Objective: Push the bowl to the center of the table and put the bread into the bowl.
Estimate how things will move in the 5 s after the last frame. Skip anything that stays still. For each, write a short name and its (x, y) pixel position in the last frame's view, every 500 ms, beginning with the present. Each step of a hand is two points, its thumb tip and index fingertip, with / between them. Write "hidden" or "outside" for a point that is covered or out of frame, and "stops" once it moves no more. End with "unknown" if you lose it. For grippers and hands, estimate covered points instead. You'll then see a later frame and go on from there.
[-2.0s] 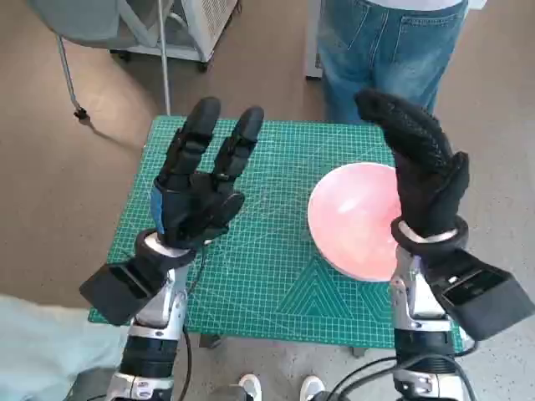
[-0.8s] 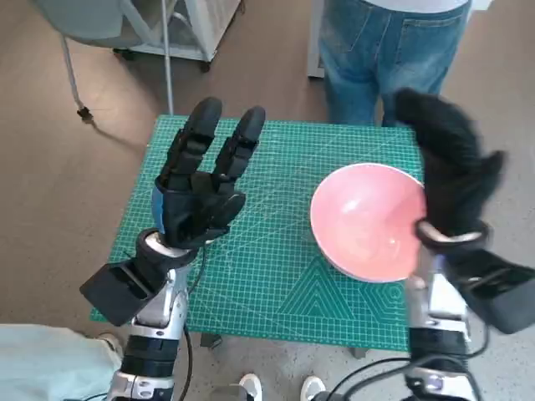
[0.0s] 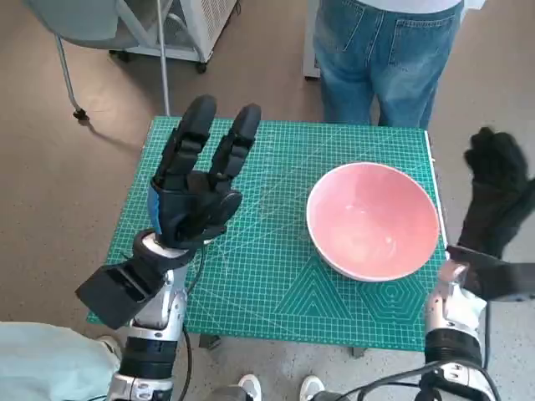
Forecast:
pink bowl: (374, 221) (367, 218) (347, 215) (328, 207) (314, 203) stops
hand on the left: (238, 195)/(252, 108) (241, 195)/(258, 109) (238, 194)/(257, 110) (233, 194)/(250, 110) (231, 192)/(247, 109) (225, 195)/(239, 110) (199, 193)/(210, 110) (171, 187)/(177, 112) (168, 200)/(185, 132) (165, 213)/(193, 152) (164, 225)/(201, 170)
hand on the right: (533, 181)/(487, 129) (495, 181)/(440, 156) (470, 170)/(427, 150) (453, 150)/(410, 133) (435, 132)/(391, 118) (422, 120)/(380, 109) (451, 112)/(397, 86) (480, 129)/(387, 78) (477, 140)/(377, 88) (475, 151)/(367, 99) (473, 160)/(360, 107)

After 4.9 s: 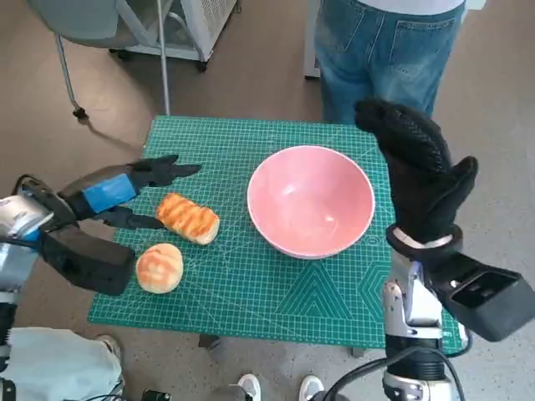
long striped bread: (187, 218) (187, 218) (187, 218) (187, 218) (188, 216) (187, 217) (185, 221) (200, 179) (259, 144) (317, 159) (316, 182)
hand on the left: (163, 224)/(200, 168) (168, 230)/(205, 177) (173, 236)/(211, 186) (178, 245)/(215, 197) (181, 242)/(218, 199) (185, 234)/(217, 209) (182, 242)/(213, 215) (191, 198)/(227, 165) (243, 165)/(289, 128) (298, 178)/(352, 150) (301, 200)/(352, 173)
hand on the right: (472, 160)/(359, 107) (475, 161)/(361, 106) (478, 162)/(362, 106) (481, 163)/(364, 106) (480, 165)/(364, 108) (481, 165)/(365, 108) (481, 165)/(365, 108) (482, 165)/(366, 109) (483, 165)/(367, 109) (494, 167)/(374, 107) (504, 174)/(381, 112)

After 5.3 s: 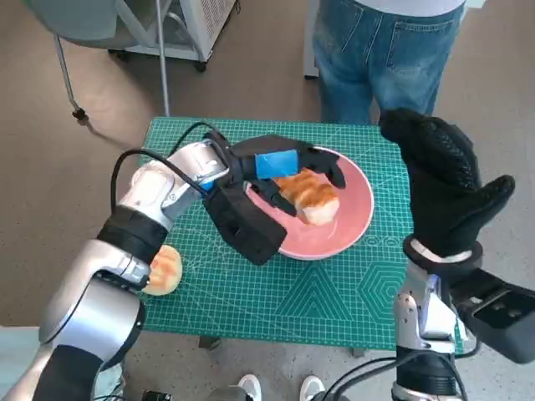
long striped bread: (306, 195) (314, 216) (309, 218) stops
round bread bun: (160, 268) (160, 268) (160, 268) (160, 268) (160, 268) (160, 268) (162, 266) (161, 265) (161, 269) (150, 264) (137, 250)
hand on the left: (295, 213)/(343, 185) (293, 211)/(350, 151) (217, 216)/(265, 132) (144, 249)/(179, 163) (129, 277)/(164, 193) (137, 297)/(174, 218) (157, 300)/(192, 234) (169, 291)/(200, 248) (164, 264)/(190, 244) (171, 221)/(190, 211) (227, 193)/(246, 188)
hand on the right: (510, 179)/(385, 115) (508, 175)/(384, 113) (502, 174)/(379, 114) (497, 172)/(375, 113) (489, 167)/(369, 112) (481, 162)/(362, 111) (482, 161)/(362, 110) (488, 163)/(365, 111) stops

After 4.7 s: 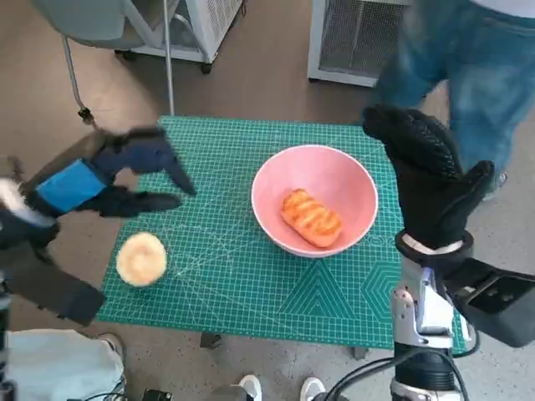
round bread bun: (141, 259) (134, 244) (140, 251) (142, 250) (142, 246) (139, 246) (137, 246) (137, 246) (137, 246) (137, 246) (136, 242)
hand on the left: (180, 201)/(194, 193) (258, 187)/(280, 185) (268, 194)/(290, 195) (210, 205)/(223, 201) (157, 237)/(179, 186) (143, 267)/(165, 189) (128, 298)/(150, 192) (138, 275)/(149, 190) (143, 263)/(148, 191) (148, 267)/(155, 209) (150, 261)/(158, 211)
hand on the right: (489, 164)/(367, 112) (490, 164)/(369, 109) (502, 170)/(378, 114) (503, 176)/(379, 119) (498, 172)/(374, 117) (490, 166)/(368, 116) (482, 160)/(362, 114) (484, 158)/(363, 112) (488, 162)/(365, 115) (497, 165)/(370, 116) (498, 166)/(373, 116)

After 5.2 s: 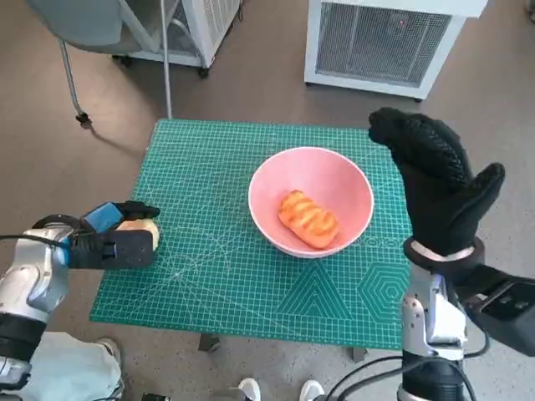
round bread bun: (136, 240) (144, 237) (159, 207) (207, 169) (299, 168) (313, 178) (318, 180) (323, 178) stops
hand on the left: (150, 259)/(159, 212) (148, 258)/(169, 220) (163, 233)/(186, 191) (209, 199)/(239, 155) (293, 200)/(334, 165) (308, 207)/(350, 166) (313, 208)/(356, 147) (281, 194)/(312, 111) (230, 172)/(248, 69) (214, 173)/(227, 67) (209, 177)/(222, 72)
hand on the right: (499, 166)/(374, 116) (499, 166)/(373, 115) (495, 165)/(371, 114) (491, 166)/(370, 115) (492, 167)/(370, 115) (506, 174)/(383, 118) (508, 177)/(385, 118) (505, 172)/(383, 113) (501, 164)/(379, 105) (480, 154)/(369, 92) (464, 147)/(363, 84)

